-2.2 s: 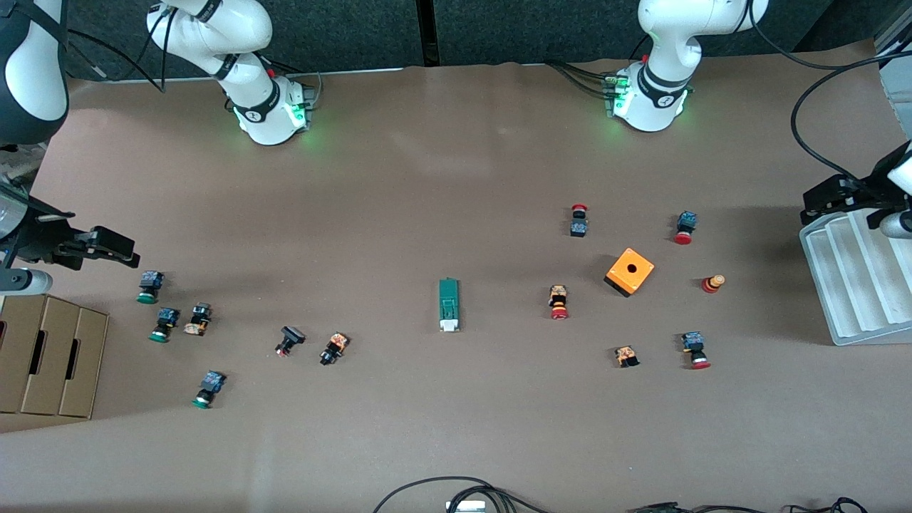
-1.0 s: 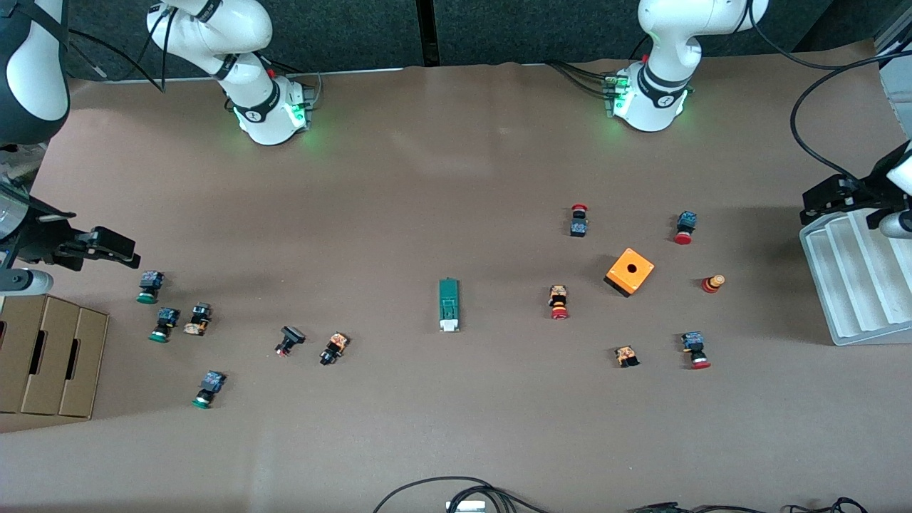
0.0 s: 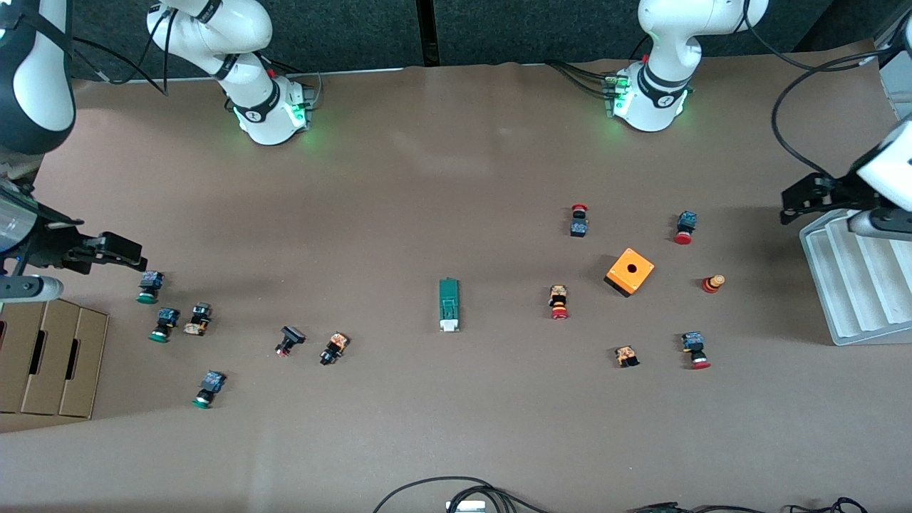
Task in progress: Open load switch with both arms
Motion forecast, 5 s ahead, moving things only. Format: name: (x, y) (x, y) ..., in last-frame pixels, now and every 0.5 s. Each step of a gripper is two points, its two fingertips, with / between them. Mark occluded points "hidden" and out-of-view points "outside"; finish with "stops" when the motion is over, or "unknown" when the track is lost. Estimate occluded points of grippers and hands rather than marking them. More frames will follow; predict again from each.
robot's left gripper: (784, 220)/(845, 225) (725, 218)/(786, 222) (653, 216)/(711, 215) (563, 230)/(616, 223) (481, 228)/(528, 213) (445, 228)/(488, 213) (433, 236)/(471, 224) (427, 250)/(465, 241) (430, 267)/(466, 261) (438, 285)/(474, 283) (431, 290)/(467, 288)
robot's right gripper: (91, 269)/(143, 267) (100, 275)/(151, 270) (125, 287)/(171, 275) (169, 301)/(214, 281) (180, 320)/(221, 288) (204, 327)/(239, 292) (210, 334)/(241, 297) (234, 340)/(263, 301) (261, 339)/(288, 301) (302, 343)/(323, 304) (347, 358)/(365, 318)

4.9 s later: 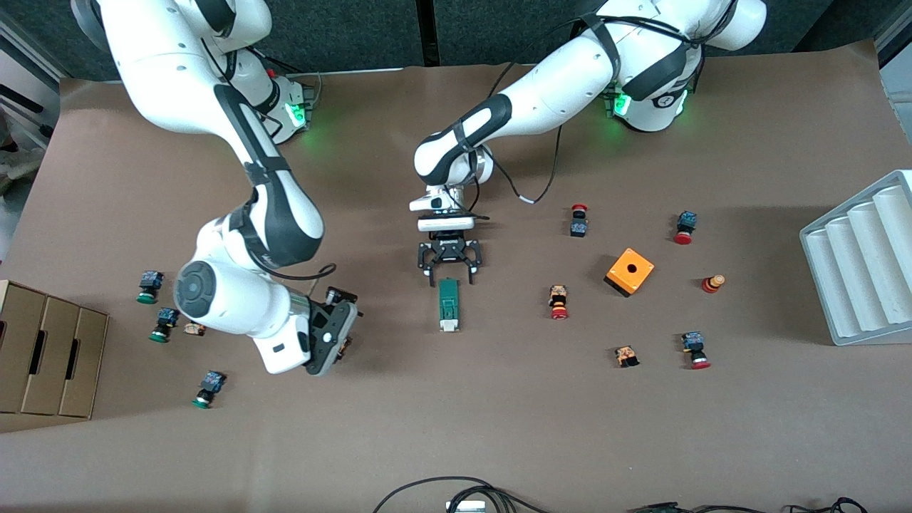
robot's right gripper: (338, 355)/(357, 316) (379, 365)/(394, 324) (414, 365)/(426, 327) (435, 363)/(444, 326) (434, 364)/(443, 328) (444, 355)/(451, 323) (448, 351)/(453, 323) (448, 350)/(453, 326) (435, 359)/(442, 332) (441, 352)/(446, 328) (437, 353)/(445, 319)

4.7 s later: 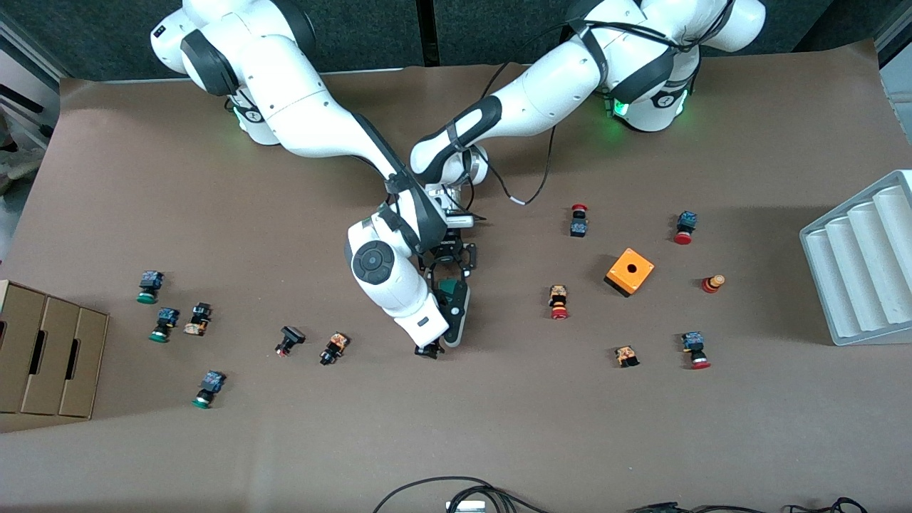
robot's right gripper: (439, 350)/(445, 324) (436, 353)/(445, 317) (436, 351)/(445, 315) (438, 348)/(446, 312) stops

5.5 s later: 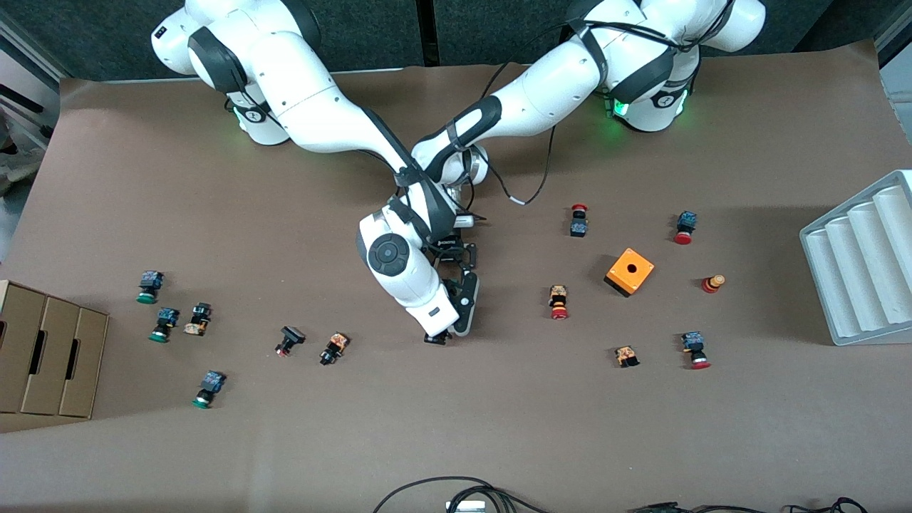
robot's right gripper: (447, 337)/(452, 314) (446, 334)/(451, 311) (446, 332)/(451, 309) (446, 330)/(451, 306) (447, 326)/(451, 303) (448, 317)/(453, 294) (448, 315)/(453, 292) (448, 312)/(452, 289) (446, 309)/(451, 286) (450, 304)/(454, 282) (451, 300)/(455, 278)

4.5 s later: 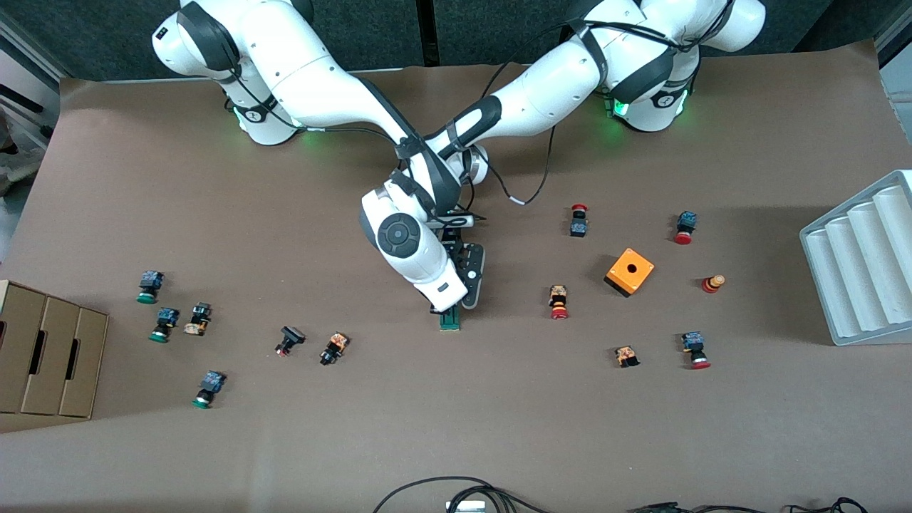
robot's right gripper: (450, 304)/(454, 281) (451, 299)/(455, 277) (450, 298)/(454, 276) (449, 296)/(453, 275) (448, 296)/(452, 275) (448, 295)/(452, 275) (448, 295)/(452, 274) (448, 295)/(452, 275) (448, 295)/(451, 275) (448, 299)/(454, 269) (441, 291)/(450, 252)

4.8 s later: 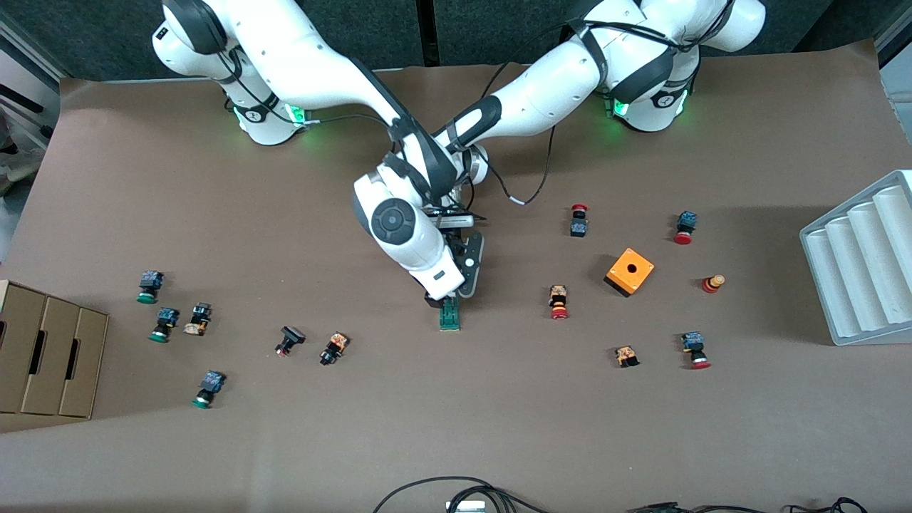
robot's left gripper: (435, 292)/(463, 290) (435, 292)/(463, 290) (435, 292)/(464, 290) (434, 289)/(470, 285) (427, 280)/(463, 274) (431, 272)/(467, 263) (433, 255)/(468, 250) (443, 227)/(475, 228) (470, 210)/(501, 218) (503, 202)/(546, 212) (558, 224)/(611, 238)
robot's right gripper: (445, 297)/(453, 260) (438, 285)/(455, 247) (403, 269)/(435, 234) (339, 282)/(379, 256) (264, 287)/(306, 271) (187, 298)/(233, 290) (112, 307)/(159, 307) (100, 308)/(147, 309) (89, 302)/(137, 304) stops

